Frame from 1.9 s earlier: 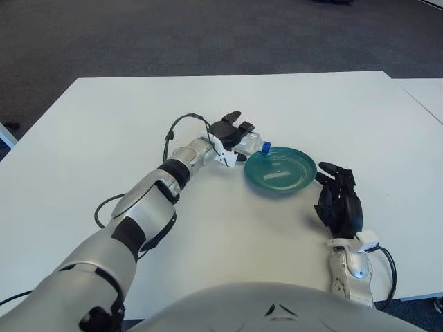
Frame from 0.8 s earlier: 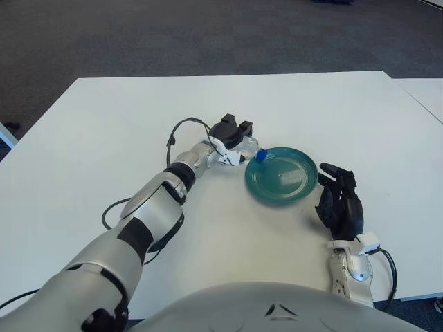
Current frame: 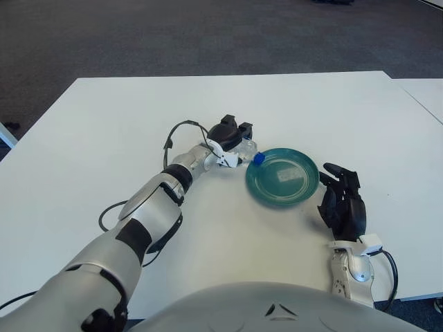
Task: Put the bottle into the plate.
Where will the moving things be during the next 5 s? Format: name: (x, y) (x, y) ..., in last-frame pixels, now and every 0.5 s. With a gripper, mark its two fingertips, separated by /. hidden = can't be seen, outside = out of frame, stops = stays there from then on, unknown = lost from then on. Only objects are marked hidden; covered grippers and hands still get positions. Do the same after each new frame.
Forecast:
clear plastic bottle with blue cap: (239, 145) (239, 145) (240, 146) (248, 151) (261, 158) (266, 163) (267, 166) (267, 169) (274, 177) (280, 182) (279, 185)
green plate: (282, 177) (283, 177) (284, 180) (284, 184) (285, 189) stops
left gripper: (240, 160)/(250, 138) (240, 160)/(250, 139) (241, 162)/(251, 141) (246, 168)/(261, 146) (255, 175)/(275, 152) (259, 180)/(282, 157) (258, 183)/(283, 160) (258, 185)/(283, 163) (264, 192)/(290, 171) (269, 197)/(296, 176) (268, 199)/(295, 179)
right gripper: (329, 187)/(323, 165) (329, 187)/(324, 165) (329, 186)/(324, 164) (329, 184)/(323, 162) (328, 181)/(323, 159) (326, 179)/(322, 157) (325, 177)/(322, 156) (324, 177)/(322, 156) (320, 178)/(316, 161) stops

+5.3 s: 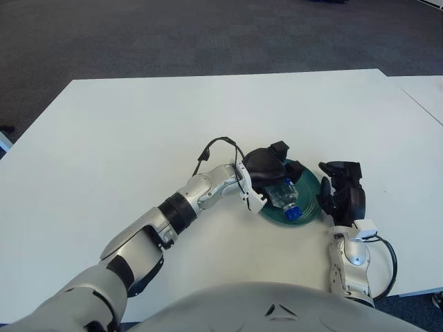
clear plastic bottle with blue cap: (279, 187) (282, 186) (284, 185) (287, 185) (291, 184) stops
left gripper: (267, 201)/(295, 181) (271, 199)/(298, 179) (276, 198)/(301, 178) (283, 203)/(305, 176) (288, 202)/(312, 170) (290, 198)/(317, 162) (285, 178)/(312, 139) (278, 155)/(305, 111) (266, 134)/(281, 103) (252, 130)/(260, 118) (231, 140)/(238, 130)
right gripper: (325, 176)/(319, 164) (324, 177)/(321, 160) (323, 178)/(323, 157) (322, 178)/(319, 156) (322, 178)/(318, 155) (323, 178)/(318, 153) (325, 177)/(320, 154) (327, 176)/(323, 156) (325, 173)/(322, 155) (323, 171)/(319, 153) (324, 170)/(319, 151)

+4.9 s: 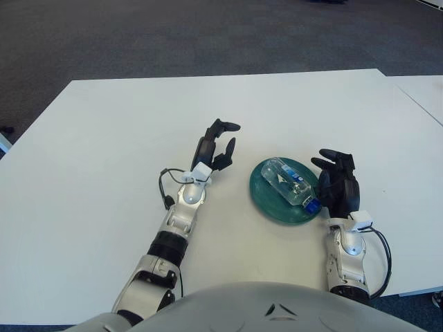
left gripper: (234, 138)/(240, 127) (221, 151)/(228, 143) (213, 157)/(220, 149) (210, 159)/(218, 151) (209, 160)/(217, 152) (208, 162)/(215, 154) (208, 163)/(216, 154) (207, 158)/(216, 150) (212, 158)/(221, 151) stops
right gripper: (323, 170)/(319, 151) (325, 168)/(320, 150) (326, 168)/(320, 149) (331, 172)/(324, 154) (337, 179)/(329, 160) (342, 185)/(334, 166) (351, 184)/(339, 167) (352, 177)/(339, 161) (348, 169)/(335, 155) (344, 164)/(333, 152) (343, 163)/(332, 151)

